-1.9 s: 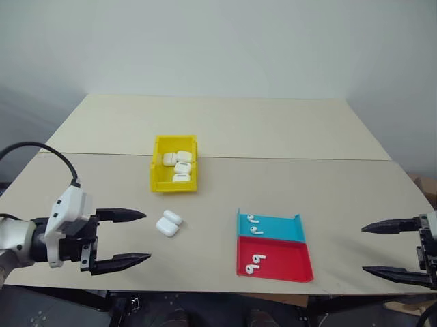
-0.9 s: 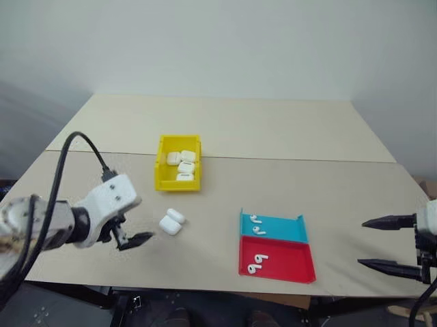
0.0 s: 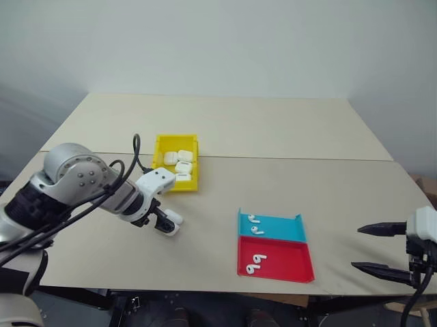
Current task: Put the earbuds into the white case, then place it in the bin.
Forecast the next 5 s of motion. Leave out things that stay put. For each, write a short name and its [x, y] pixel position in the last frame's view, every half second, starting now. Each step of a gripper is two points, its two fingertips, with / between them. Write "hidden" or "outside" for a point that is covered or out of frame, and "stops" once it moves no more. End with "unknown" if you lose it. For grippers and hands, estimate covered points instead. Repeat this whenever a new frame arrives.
white earbud charging case: [169, 223] [169, 223] [169, 223] [167, 221] [176, 188] [200, 191] [208, 216] [201, 223] stops
left gripper: [158, 210]/[174, 229] [157, 214]/[178, 232] [159, 217]/[179, 235] [157, 218]/[174, 232] [168, 185]/[186, 200] [195, 185]/[214, 204] [206, 205]/[220, 233] [201, 210]/[214, 239] stops
right gripper: [356, 230]/[350, 264] [356, 236]/[349, 269] [357, 237]/[350, 271] [358, 237]/[350, 271] [358, 220]/[352, 255] [323, 226]/[333, 270] [288, 241]/[293, 271] [267, 245]/[268, 266] [258, 249]/[258, 266] stops

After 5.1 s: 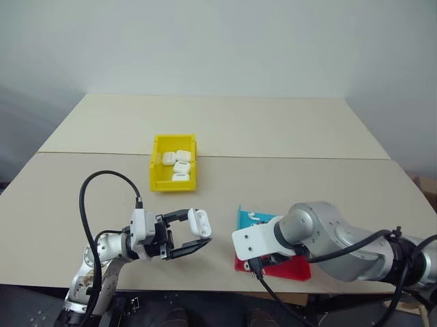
white earbud charging case: [199, 223] [199, 224] [199, 223] [199, 223] [203, 217] [221, 205] [243, 196] [239, 197] [239, 197] [240, 197] [225, 210]
white earbud: hidden hidden hidden hidden hidden [270, 224] [275, 163] [263, 168] [247, 177] [244, 181] [229, 197]
left gripper: [199, 211]/[212, 238] [198, 213]/[212, 240] [198, 212]/[212, 238] [198, 211]/[212, 237] [202, 205]/[217, 233] [218, 193]/[236, 224] [241, 183]/[259, 219] [236, 183]/[254, 220] [236, 184]/[254, 221] [237, 184]/[256, 221] [224, 197]/[240, 232]
right gripper: [255, 250]/[255, 264] [255, 252]/[255, 262] [253, 254]/[253, 261] [253, 255]/[253, 261] [259, 253]/[259, 260] [268, 220]/[268, 227] [271, 157]/[270, 168] [258, 159]/[260, 173] [242, 168]/[244, 183] [239, 173]/[241, 188] [247, 175]/[249, 192]

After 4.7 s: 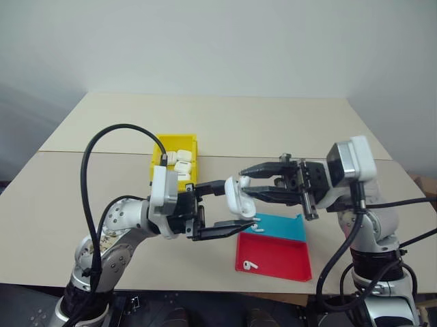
white earbud charging case: [240, 198] [215, 219] [190, 240] [190, 245] [193, 244] [194, 243] [195, 242] [195, 241] [198, 233] [216, 211] [231, 197]
white earbud: [244, 183] [219, 207] [193, 231] [192, 237] [195, 236] [196, 235] [197, 234] [197, 233] [200, 225] [219, 202] [234, 188]
white earbud: [253, 217] [253, 217] [253, 217] [253, 217] [253, 217] [252, 219] [251, 220] [251, 221] [253, 210] [263, 173] [266, 159]
left gripper: [238, 184]/[257, 221] [215, 205]/[228, 239] [192, 226]/[200, 258] [191, 231]/[199, 262] [193, 230]/[203, 260] [194, 229]/[204, 259] [195, 229]/[206, 258] [195, 228]/[206, 257] [198, 220]/[209, 249] [215, 197]/[229, 230] [228, 183]/[245, 218]
right gripper: [239, 173]/[242, 190] [252, 176]/[255, 193] [265, 180]/[268, 196] [258, 197]/[260, 211] [252, 208]/[253, 220] [250, 212]/[251, 222] [249, 215]/[250, 224] [249, 217]/[249, 224] [250, 207]/[250, 213] [261, 170]/[259, 178] [265, 156]/[261, 165]

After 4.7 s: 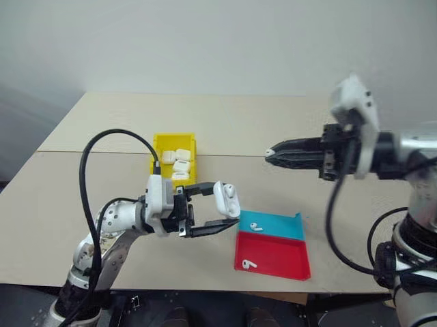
white earbud charging case: [227, 200] [234, 195] [240, 190] [245, 187] [245, 188] [245, 188] [250, 191] [259, 191] [257, 186] [241, 150] [204, 109]
white earbud: [230, 191] [236, 186] [243, 181] [247, 177] [247, 178] [247, 179] [253, 183] [261, 183] hidden hidden hidden
white earbud: [270, 153] [264, 164] [258, 174] [252, 183] [252, 188] [251, 193] [256, 198] [264, 197] [264, 200] hidden hidden
left gripper: [225, 185]/[240, 220] [231, 181]/[247, 216] [237, 177]/[254, 212] [242, 174]/[260, 209] [242, 175]/[260, 210] [242, 175]/[259, 210] [248, 178]/[262, 213] [256, 178]/[268, 211] [252, 173]/[266, 204] [234, 141]/[252, 163] [193, 101]/[217, 114]
right gripper: [268, 150]/[265, 159] [263, 159]/[259, 168] [259, 169]/[253, 178] [253, 178]/[247, 187] [258, 174]/[253, 186] [264, 170]/[260, 184] [264, 144]/[261, 153] [235, 171]/[234, 174] [243, 178]/[243, 181] [276, 136]/[274, 139] [297, 125]/[295, 128]

